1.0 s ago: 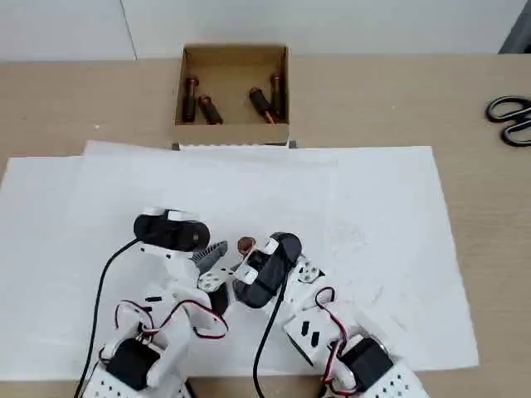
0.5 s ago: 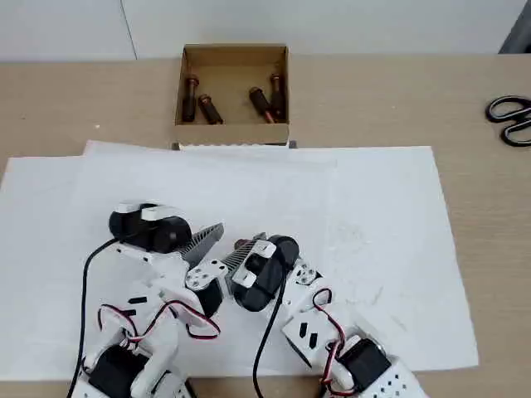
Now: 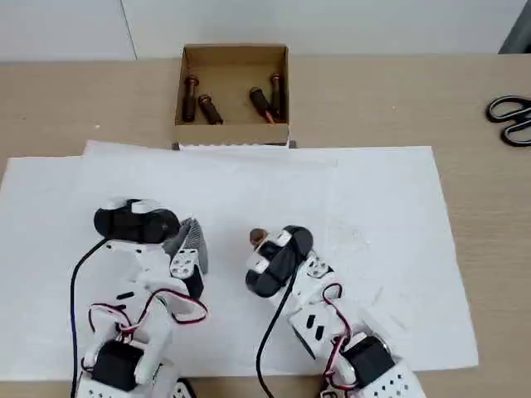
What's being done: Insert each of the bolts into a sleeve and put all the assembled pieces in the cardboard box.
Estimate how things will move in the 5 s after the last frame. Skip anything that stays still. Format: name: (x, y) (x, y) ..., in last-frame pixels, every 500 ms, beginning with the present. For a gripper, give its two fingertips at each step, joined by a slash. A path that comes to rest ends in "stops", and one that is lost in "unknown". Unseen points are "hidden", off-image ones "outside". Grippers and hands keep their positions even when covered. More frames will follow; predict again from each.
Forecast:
bolt assembled in dark sleeve: (260, 250) hidden hidden (281, 86) hidden (245, 97) (224, 109) stops
left gripper: (190, 219)/(196, 221) (178, 226)/(184, 227) (168, 231)/(174, 232) (168, 231)/(174, 232) (168, 231)/(174, 232) (168, 231)/(174, 232) (168, 231)/(174, 232) (168, 231)/(174, 232) (154, 231)/(161, 232) (141, 231)/(148, 232) (136, 231)/(143, 232)
right gripper: (253, 258)/(267, 248) (287, 216)/(301, 208) (308, 166)/(323, 160) (275, 93)/(290, 88) (261, 87)/(276, 82) (239, 103)/(253, 97) (236, 103)/(265, 91) (251, 90)/(280, 80) (306, 112)/(337, 106) (362, 134)/(394, 131) (380, 163)/(407, 163)

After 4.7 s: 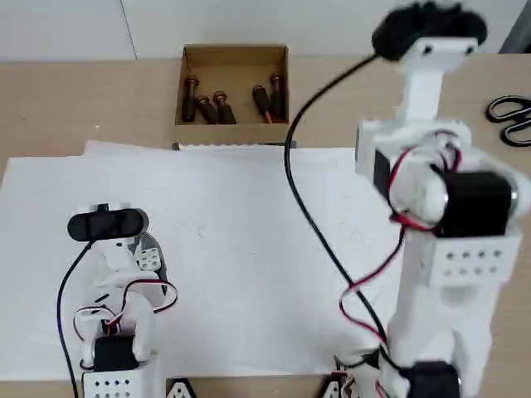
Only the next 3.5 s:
right gripper: (384, 143)/(417, 142) (377, 177)/(401, 176) (371, 211)/(386, 211) (365, 239)/(373, 239) stops

